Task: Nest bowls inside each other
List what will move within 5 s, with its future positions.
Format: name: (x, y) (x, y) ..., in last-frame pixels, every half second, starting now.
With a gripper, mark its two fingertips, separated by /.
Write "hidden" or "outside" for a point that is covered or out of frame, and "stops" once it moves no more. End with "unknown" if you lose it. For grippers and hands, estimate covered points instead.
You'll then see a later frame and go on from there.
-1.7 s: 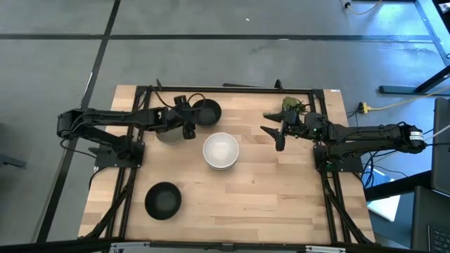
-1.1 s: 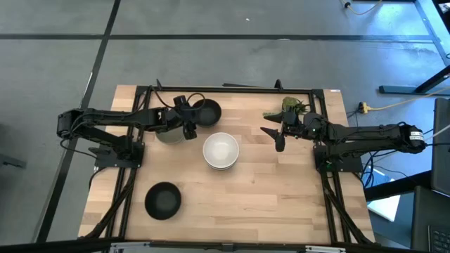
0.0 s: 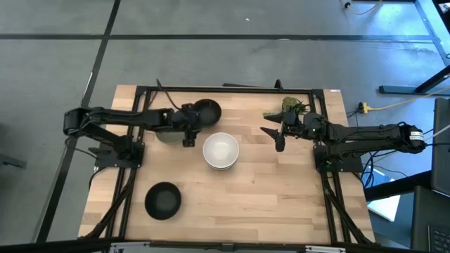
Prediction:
black bowl: (206, 113) (206, 113) (206, 113) (201, 112) (203, 115) (209, 119) (216, 124) (220, 130) (221, 137) (223, 144) (223, 145)
robot's left gripper: (200, 121)/(201, 131) (201, 122)/(201, 131) (201, 124)/(201, 129) (200, 125)/(200, 128) (199, 124)/(199, 124) (209, 119)/(209, 119) (210, 128)/(210, 128) (206, 152)/(206, 152) (212, 157)/(212, 157) (220, 160)/(219, 161) (221, 157)/(219, 162)

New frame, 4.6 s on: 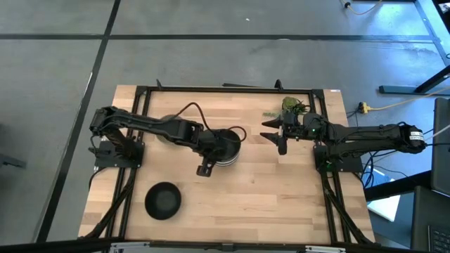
robot's left gripper: (221, 159)/(220, 161) (221, 155)/(219, 163) (210, 140)/(208, 150) (180, 131)/(184, 138) (179, 141)/(183, 147) (179, 135)/(183, 141) (179, 137)/(183, 143) (180, 137)/(184, 143) stops

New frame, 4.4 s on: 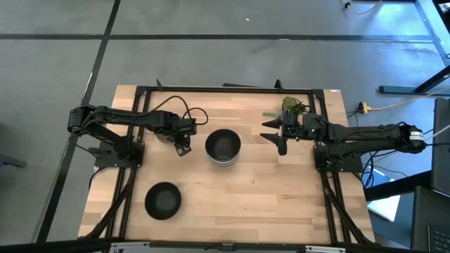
grey bowl: (171, 130) (172, 129) (173, 129) (178, 138) (186, 152) (193, 167) (191, 174) stops
robot's left gripper: (180, 136)/(183, 142) (181, 138)/(183, 141) (182, 141)/(182, 141) (179, 136)/(179, 136) (197, 122)/(197, 123) (211, 141)/(211, 141) (204, 147)/(204, 147) (203, 148)/(203, 148) (195, 148)/(196, 149) (188, 141)/(189, 149) (186, 144)/(188, 155)

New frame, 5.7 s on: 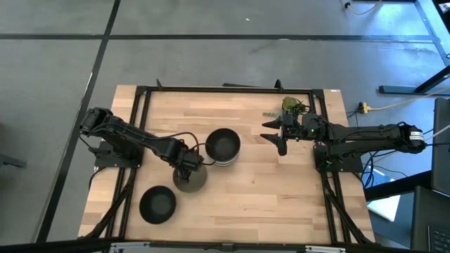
grey bowl: (190, 176) (187, 175) (184, 174) (190, 154) (206, 141) (210, 143) (215, 145) stops
robot's left gripper: (184, 160)/(185, 170) (186, 161)/(187, 163) (184, 157)/(184, 157) (189, 137)/(189, 137) (204, 122)/(204, 123) (215, 128)/(215, 128) (217, 130)/(217, 130) (215, 131)/(215, 133) (215, 128)/(216, 133) (212, 115)/(212, 124) (189, 130)/(188, 140)

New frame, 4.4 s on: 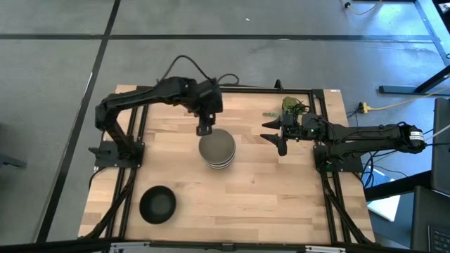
black bowl: (157, 204) (157, 204) (157, 204) (157, 204) (158, 204) (158, 204) (158, 203) (159, 201) (160, 202) (172, 191) (186, 175)
robot's left gripper: (214, 115)/(214, 124) (194, 124)/(194, 133) (174, 150)/(172, 159) (168, 168)/(165, 176) (164, 182)/(162, 190) (161, 181)/(161, 189) (164, 178)/(163, 187) (166, 177)/(166, 185) (166, 184)/(166, 185) (173, 175)/(173, 175) (186, 151)/(186, 151)

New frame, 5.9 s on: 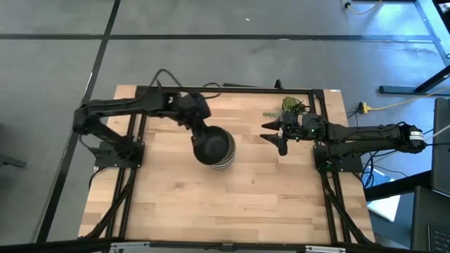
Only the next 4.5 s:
robot's left gripper: (207, 129)/(207, 129) (210, 130)/(210, 130) (210, 127)/(211, 129) (208, 120)/(210, 128) (203, 101)/(205, 110) (175, 104)/(177, 115) (166, 115)/(168, 125) (163, 119)/(165, 128) (161, 113)/(162, 123) (161, 114)/(162, 124)
robot's right gripper: (260, 135)/(262, 126) (260, 136)/(262, 127) (260, 136)/(262, 127) (260, 136)/(262, 127) (260, 136)/(262, 127) (265, 135)/(265, 124) (270, 135)/(271, 123) (271, 128)/(272, 117) (273, 123)/(274, 112) (274, 120)/(275, 109)

